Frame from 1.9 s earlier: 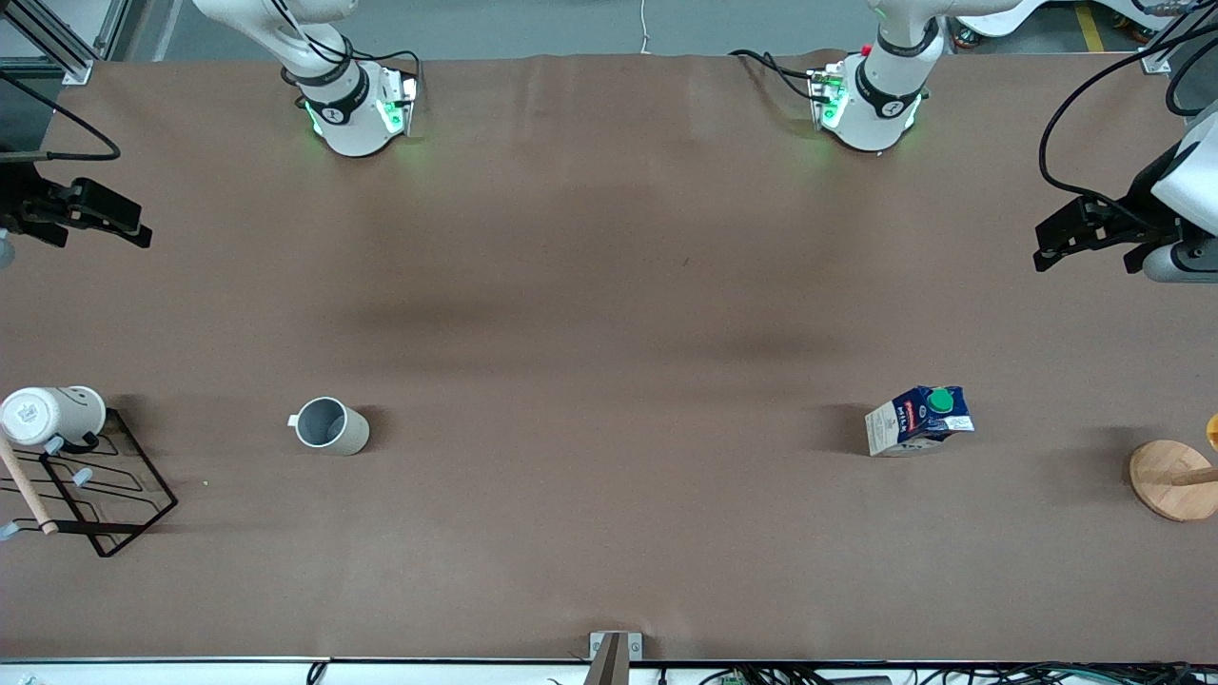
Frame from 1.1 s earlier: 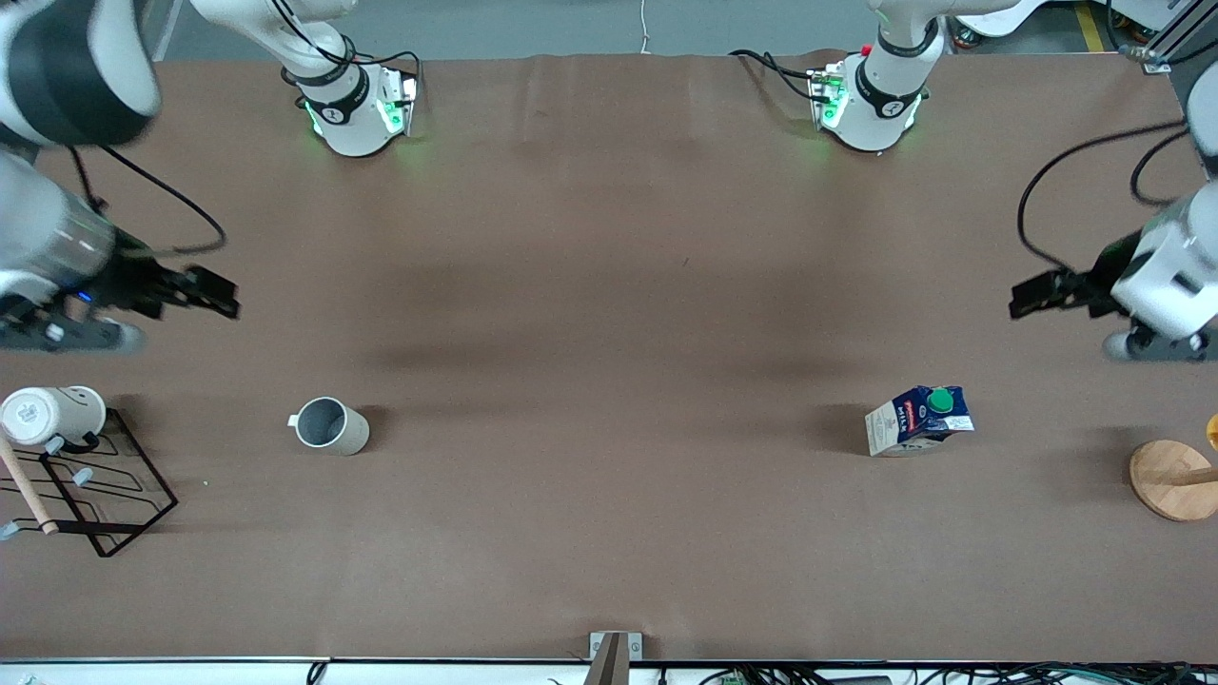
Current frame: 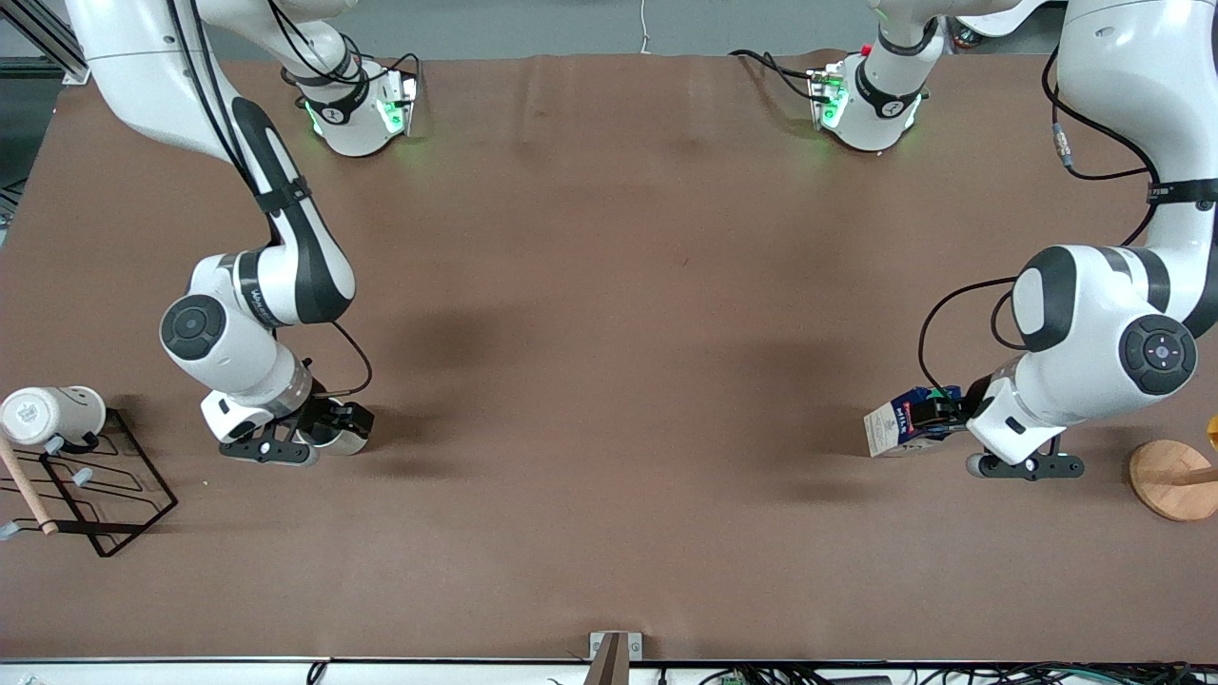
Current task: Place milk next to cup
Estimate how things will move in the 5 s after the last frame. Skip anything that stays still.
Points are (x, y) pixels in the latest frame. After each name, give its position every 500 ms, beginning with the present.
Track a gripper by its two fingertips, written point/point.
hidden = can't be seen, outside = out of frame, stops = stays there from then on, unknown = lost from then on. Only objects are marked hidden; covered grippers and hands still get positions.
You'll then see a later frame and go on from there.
grey cup: (329, 426) (329, 426) (332, 428) (358, 417) (483, 367) (548, 348) (563, 354) (577, 360) stops
blue and white milk carton: (917, 421) (917, 421) (919, 425) (932, 428) (940, 403) (910, 379) (850, 356) (789, 333) (734, 307) (686, 278) (635, 267)
robot's left gripper: (916, 422)/(974, 422) (907, 419)/(960, 419) (917, 420)/(947, 420) (934, 421)/(965, 421) (957, 392)/(990, 392) (910, 362)/(943, 362) (832, 340)/(866, 338) (781, 318)/(814, 316) (732, 292)/(766, 291) (679, 264)/(713, 263) (619, 249)/(651, 248)
robot's right gripper: (310, 429)/(363, 433) (320, 427)/(368, 431) (344, 430)/(351, 431) (366, 420)/(368, 420) (509, 361)/(512, 361) (586, 330)/(588, 330) (598, 359)/(600, 359) (588, 357)/(608, 361) (562, 344)/(616, 354) (436, 342)/(496, 357) (235, 388)/(296, 396)

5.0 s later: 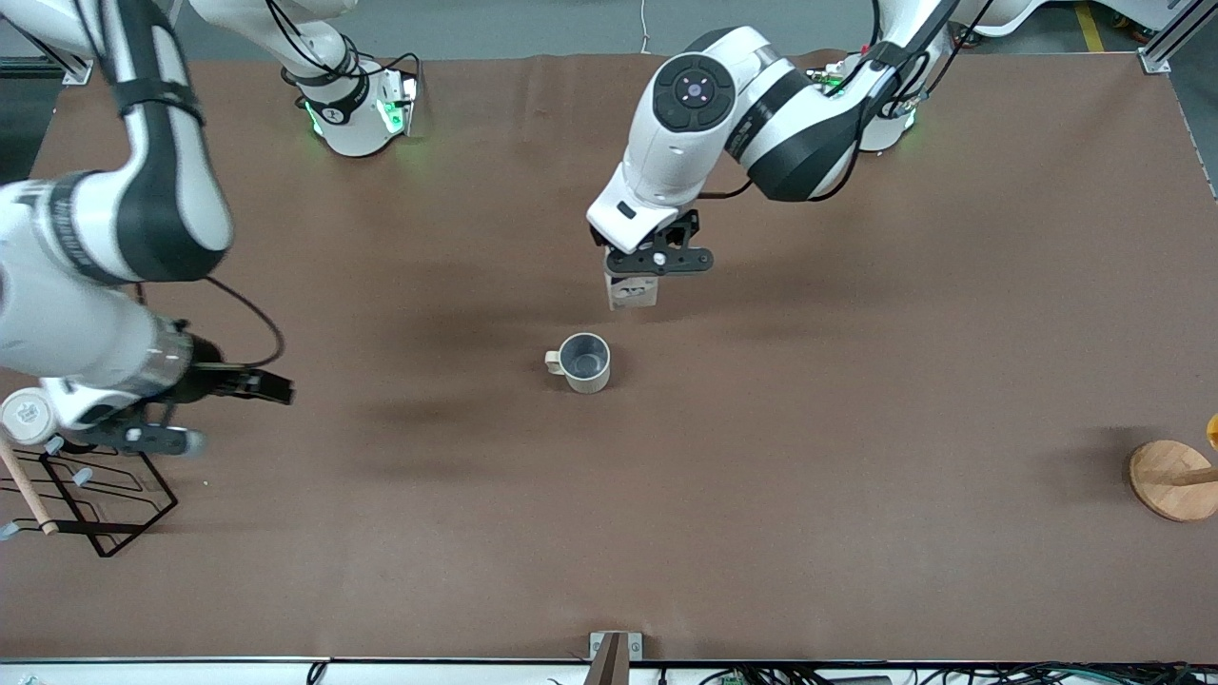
blue and white milk carton: (632, 266) (609, 271) (600, 280) (596, 289) (590, 296) stops
robot's left gripper: (616, 249)/(648, 248) (589, 252)/(621, 253) (581, 264)/(612, 266) (576, 273)/(605, 276) (573, 285)/(602, 287) (568, 281)/(599, 285) (553, 281)/(608, 286) (624, 336)/(688, 327) (824, 383)/(890, 363) (986, 345)/(1064, 340) (1064, 262)/(1147, 264)
robot's right gripper: (225, 389)/(286, 397) (106, 365)/(177, 364) (18, 327)/(98, 323) (4, 286)/(87, 281) (4, 232)/(89, 226) stops

